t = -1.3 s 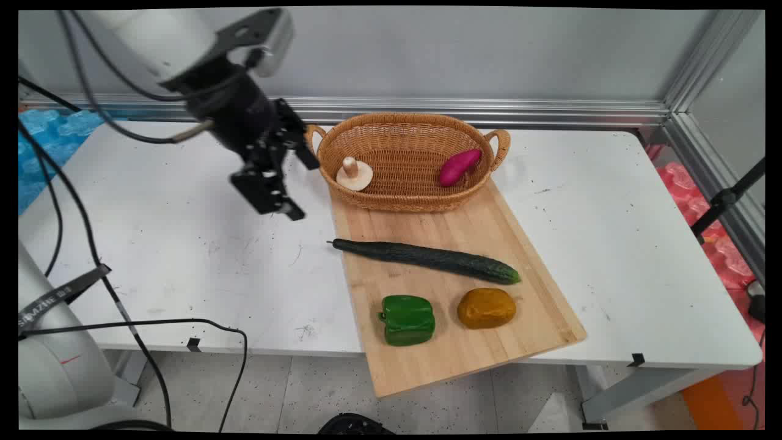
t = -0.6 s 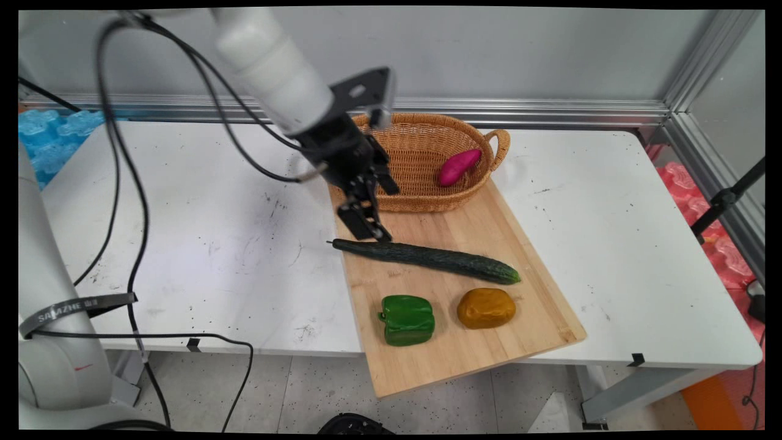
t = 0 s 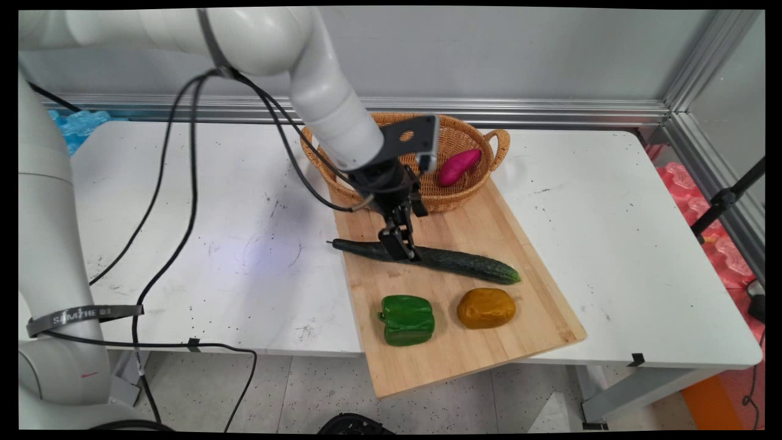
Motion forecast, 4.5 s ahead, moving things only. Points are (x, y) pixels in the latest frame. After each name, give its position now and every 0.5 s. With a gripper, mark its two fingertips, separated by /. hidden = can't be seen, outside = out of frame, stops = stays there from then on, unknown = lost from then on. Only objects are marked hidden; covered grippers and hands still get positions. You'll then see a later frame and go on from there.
dark green cucumber: (430, 259) (430, 259) (434, 256) (439, 247) (448, 206) (442, 164) (442, 148) (446, 151) (446, 164) (440, 173)
black robot gripper: (413, 257)/(423, 214) (421, 269)/(429, 227) (427, 264)/(432, 237) (433, 250)/(435, 237) (436, 210)/(439, 196) (430, 167)/(434, 154) (432, 151)/(434, 139) (438, 155)/(438, 144) (436, 169)/(436, 156) (428, 179)/(430, 164)

